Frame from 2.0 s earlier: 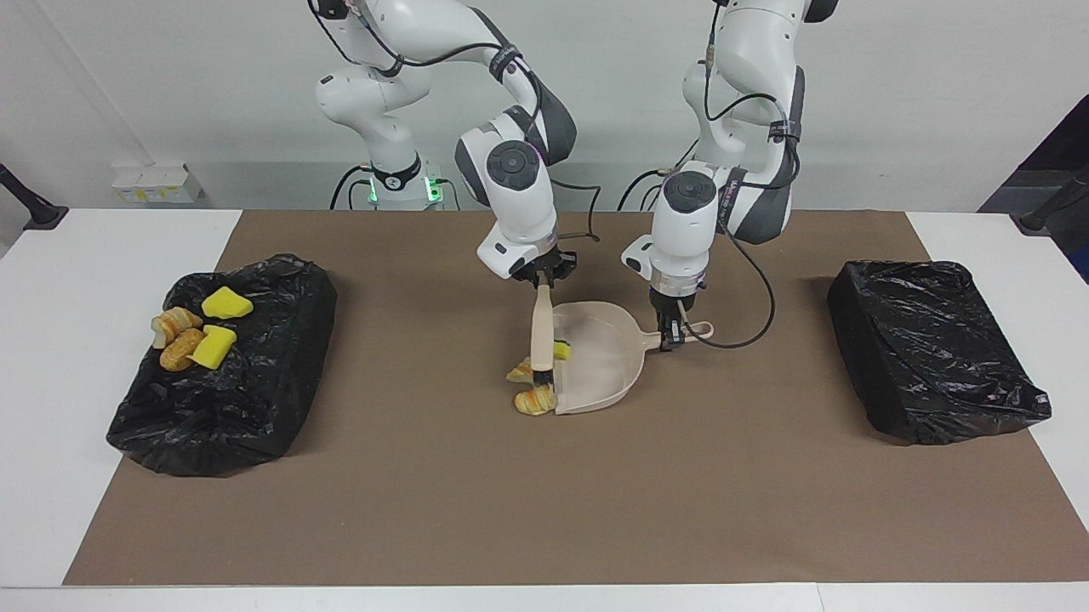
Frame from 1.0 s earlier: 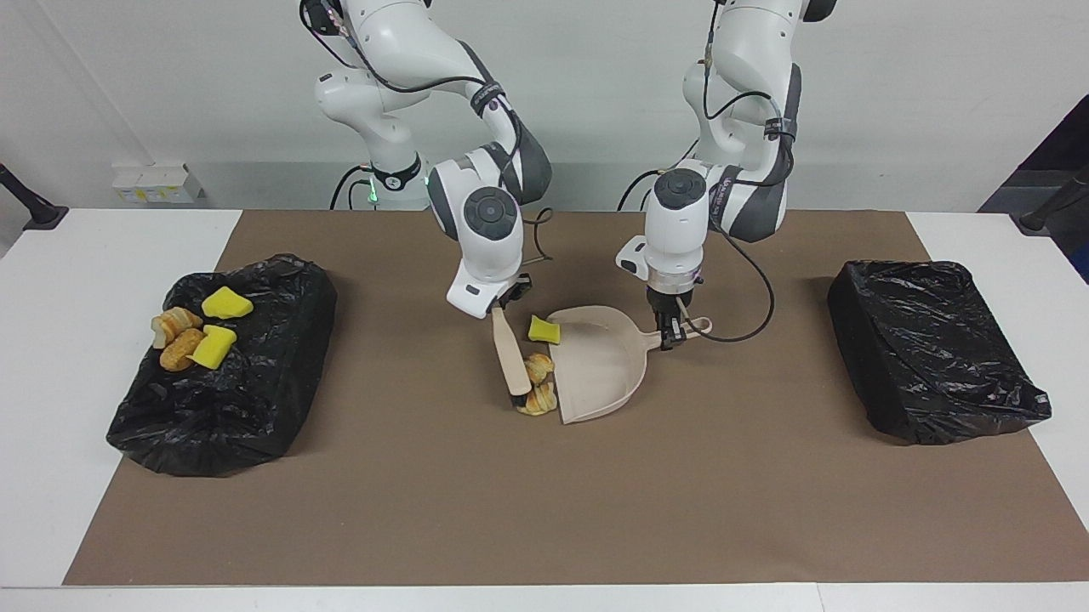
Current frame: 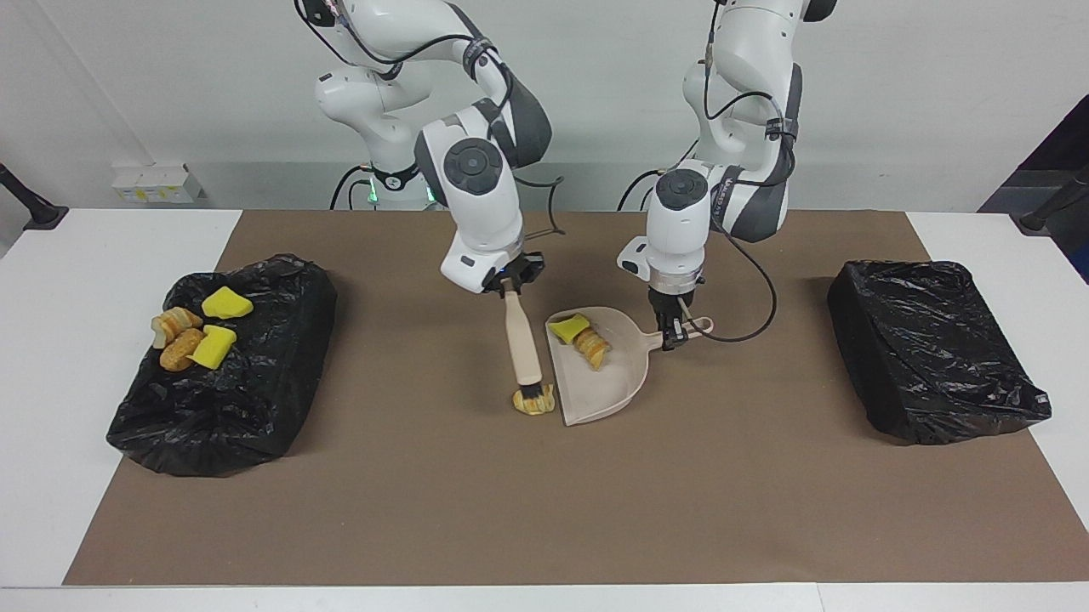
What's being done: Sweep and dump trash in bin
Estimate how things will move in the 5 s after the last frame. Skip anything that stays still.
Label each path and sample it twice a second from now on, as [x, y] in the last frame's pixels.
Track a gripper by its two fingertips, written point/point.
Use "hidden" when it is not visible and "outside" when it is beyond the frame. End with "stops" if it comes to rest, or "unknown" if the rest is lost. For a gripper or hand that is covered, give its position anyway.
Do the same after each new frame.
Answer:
beige hand brush: [522, 343] [491, 372] [515, 376] [545, 376] [521, 386] [522, 385] [559, 370] [532, 363] [520, 335] [550, 294] [564, 278]
beige dustpan: [604, 360] [605, 362] [606, 362] [607, 363] [607, 364] [607, 364] [613, 366] [625, 372] [699, 379] [862, 360] [971, 341]
yellow sponge piece: [568, 328] [568, 329] [568, 330] [570, 331] [570, 332] [571, 332] [576, 334] [587, 340] [650, 346] [796, 333] [896, 319]
long toy croissant: [590, 347] [590, 348] [590, 348] [592, 350] [592, 350] [593, 350] [601, 351] [614, 355] [685, 362] [839, 345] [942, 324]
plump toy croissant: [534, 400] [534, 400] [538, 398] [541, 401] [540, 402] [565, 396] [615, 390] [630, 396] [708, 404] [879, 384] [993, 358]
robot's left gripper: [662, 337]/[667, 349] [663, 337]/[668, 349] [663, 337]/[668, 349] [664, 337]/[669, 349] [664, 338]/[669, 349] [665, 338]/[670, 350] [665, 338]/[671, 350] [698, 345]/[704, 357] [805, 338]/[817, 350] [920, 312]/[936, 323] [1035, 277]/[1056, 285]
robot's right gripper: [508, 294]/[520, 291] [467, 330]/[479, 327] [521, 323]/[533, 320] [537, 326]/[549, 323] [483, 340]/[496, 337] [509, 344]/[521, 341] [549, 332]/[560, 327] [496, 308]/[509, 303] [514, 276]/[527, 275] [538, 249]/[551, 248] [555, 235]/[567, 234]

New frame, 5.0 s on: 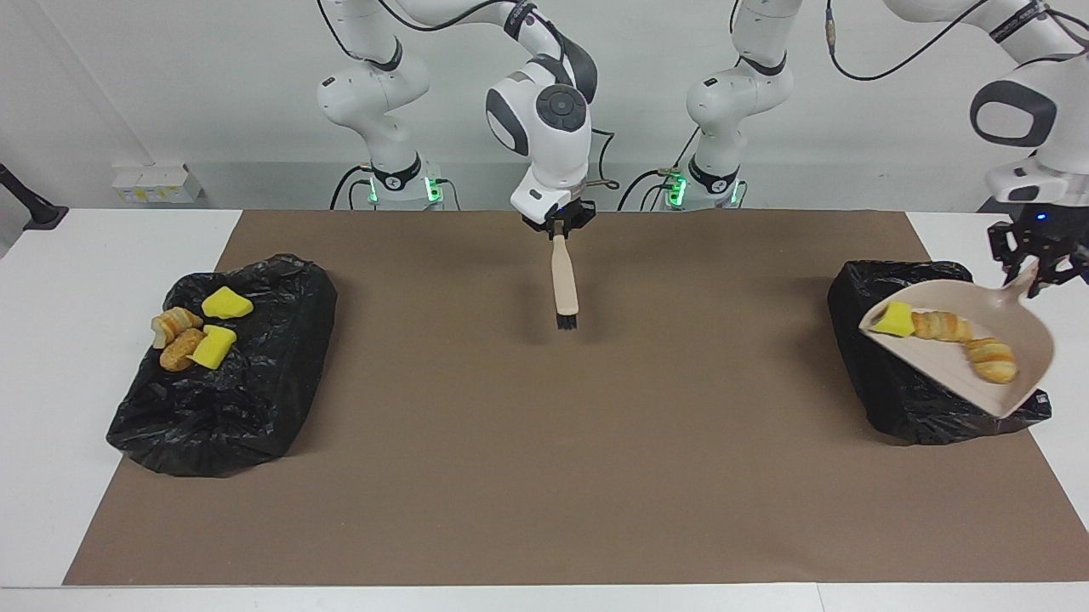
beige hand brush: [563, 279] [571, 271] stops
beige dustpan: [968, 342] [1007, 331] [1014, 320] [983, 316] [951, 313] [813, 380] [712, 408] [648, 427] [623, 441] [604, 439] [601, 435]
yellow sponge piece: [893, 320] [929, 313] [939, 306] hidden hidden [895, 301] stops
long toy croissant: [939, 325] [975, 317] [983, 306] hidden hidden [927, 338] stops
plump toy croissant: [990, 359] [1031, 348] [1036, 338] hidden hidden [970, 359] stops
robot's left gripper: [1029, 279]/[1050, 287] [1084, 256]/outside outside outside [994, 266]/[1011, 277] [852, 311]/[870, 320] [719, 335]/[736, 340] [637, 351]/[654, 352] [601, 371]/[618, 370] [585, 369]/[603, 369] [612, 359]/[664, 361]
robot's right gripper: [554, 236]/[566, 235] [575, 232]/[586, 232] [571, 233]/[582, 233] [571, 242]/[582, 241] [557, 235]/[597, 232] [531, 224]/[580, 219] [439, 235]/[494, 224] [307, 244]/[369, 232] [238, 228]/[302, 223] [238, 216]/[301, 212] [238, 215]/[301, 212]

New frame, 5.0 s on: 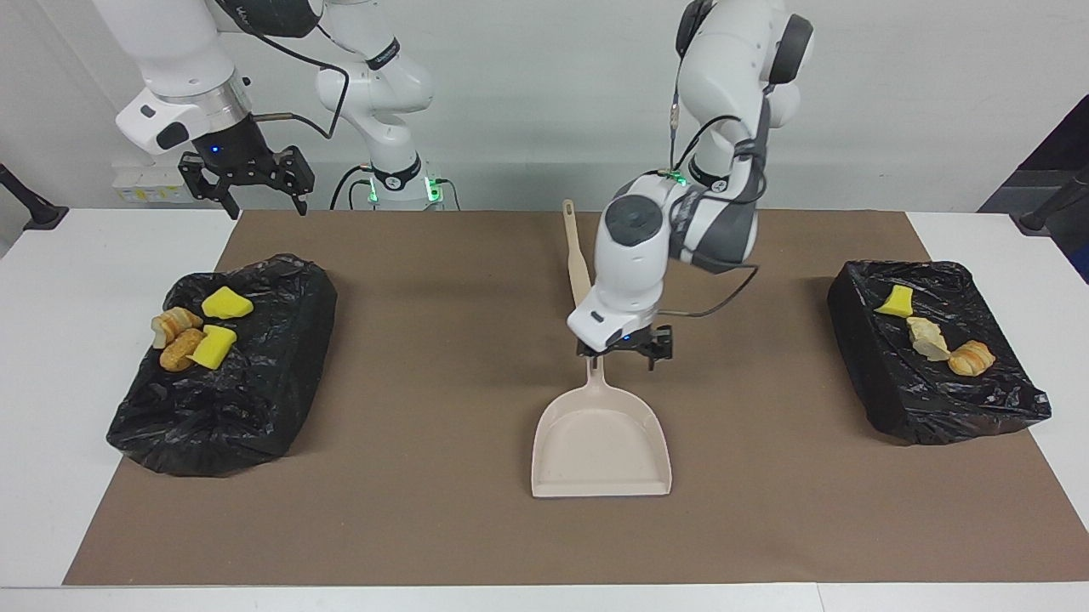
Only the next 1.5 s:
robot's left gripper: [605, 362]/[657, 364] [724, 288]/[784, 294] [818, 208]/[884, 214] [842, 201]/[910, 207]

